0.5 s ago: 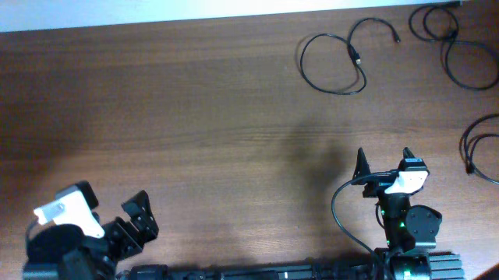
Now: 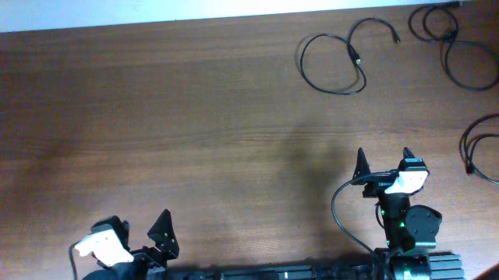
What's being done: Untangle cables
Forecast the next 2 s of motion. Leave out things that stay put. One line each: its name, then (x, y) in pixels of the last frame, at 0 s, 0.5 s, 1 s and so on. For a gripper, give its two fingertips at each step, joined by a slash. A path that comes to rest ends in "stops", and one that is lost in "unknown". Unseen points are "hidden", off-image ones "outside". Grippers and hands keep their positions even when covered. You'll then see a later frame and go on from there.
robot's left gripper: (127, 221)/(165, 210) (138, 165)/(176, 162) (137, 164)/(179, 166) stops

